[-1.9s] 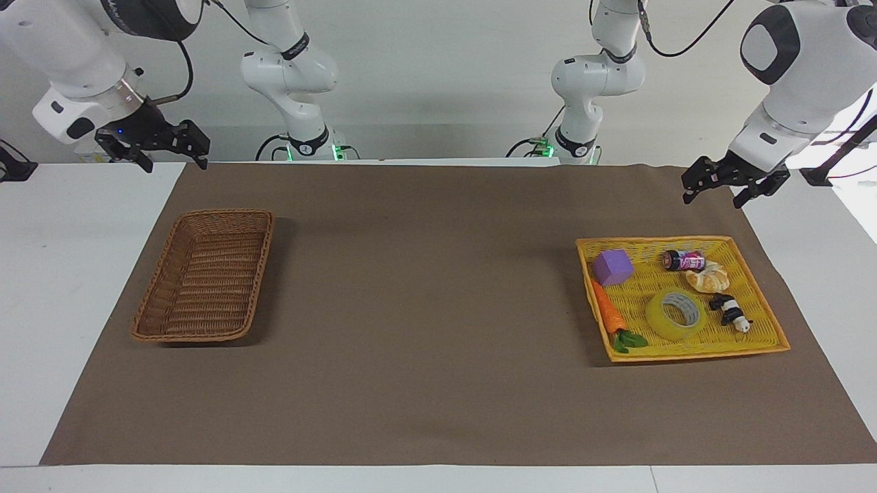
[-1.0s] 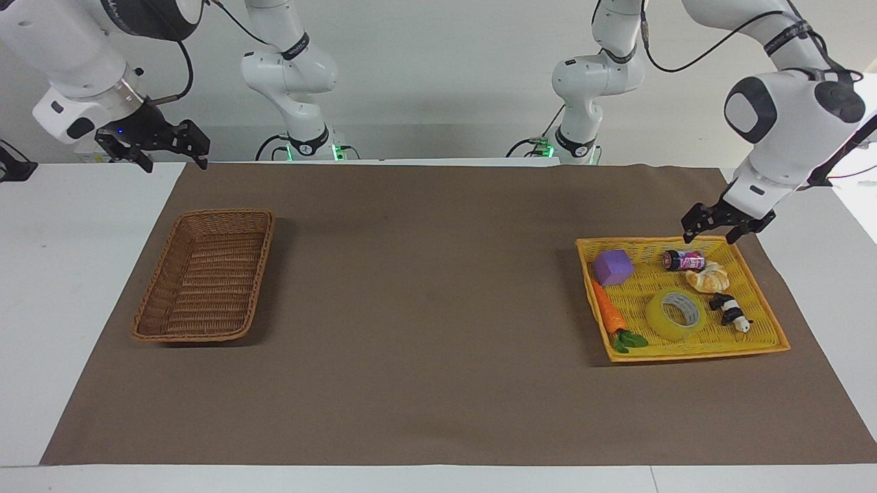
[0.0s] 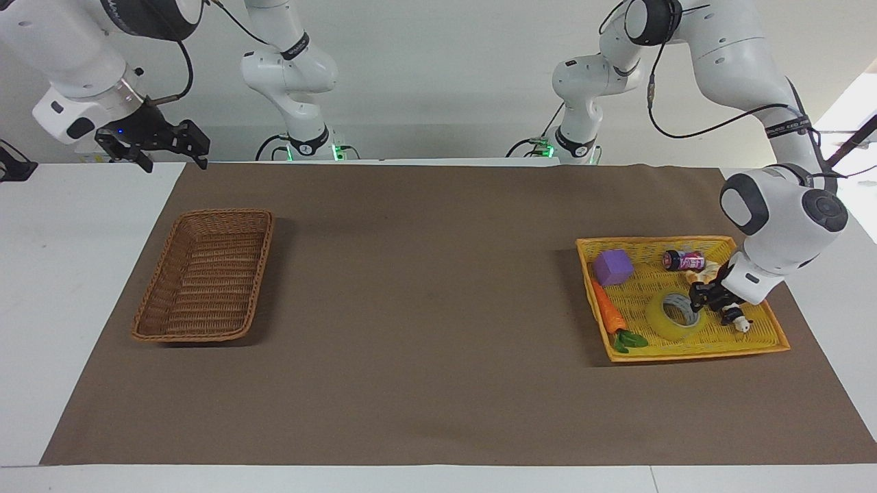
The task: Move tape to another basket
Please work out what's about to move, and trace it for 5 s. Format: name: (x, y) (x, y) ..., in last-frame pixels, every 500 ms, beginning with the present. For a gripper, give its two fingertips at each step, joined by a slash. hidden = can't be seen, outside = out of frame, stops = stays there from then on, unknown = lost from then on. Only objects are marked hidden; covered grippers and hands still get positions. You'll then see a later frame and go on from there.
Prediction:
yellow tape roll: (676, 314) (676, 313) (680, 307) (621, 279) (517, 244) (474, 231) stops
robot's left gripper: (696, 309)/(714, 309) (680, 312)/(698, 311) (688, 309)/(696, 309) (656, 281)/(664, 280) (500, 243)/(509, 242) (487, 236)/(496, 235) stops
robot's right gripper: (152, 168)/(203, 165) (152, 168)/(203, 165) (152, 168)/(203, 165) (153, 168)/(203, 165) (153, 168)/(203, 165) (153, 168)/(203, 165) (153, 168)/(203, 165) (241, 199)/(277, 178) (360, 252)/(376, 234) (435, 255)/(452, 241) (446, 249)/(463, 237)

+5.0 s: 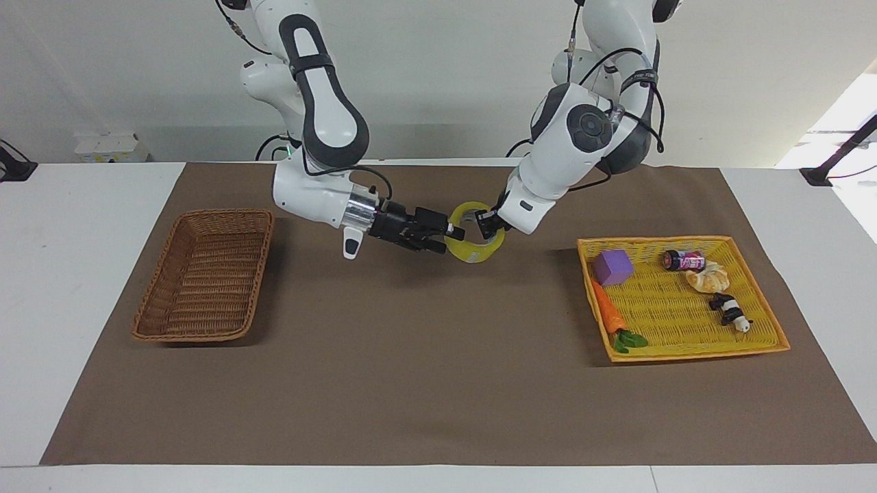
yellow tape roll: (474, 231) (474, 231) (470, 230) (462, 232) (362, 248) (254, 250) (210, 254) (215, 261) (202, 273) stops
robot's left gripper: (486, 236)/(494, 235) (486, 236)/(494, 235) (483, 234)/(493, 232) (547, 198)/(582, 191) (703, 206)/(736, 195) (749, 204)/(776, 189) (741, 209)/(775, 195) (715, 224)/(754, 214) (709, 212)/(751, 204) (697, 206)/(740, 200) (687, 208)/(730, 202)
robot's right gripper: (446, 249)/(463, 236) (457, 244)/(471, 234) (458, 240)/(468, 232) (453, 242)/(463, 234) (357, 261)/(367, 252) (218, 256)/(225, 246) (199, 263)/(204, 253) (203, 272)/(211, 261) (179, 283)/(203, 266) (143, 268)/(185, 248) (127, 208)/(175, 202)

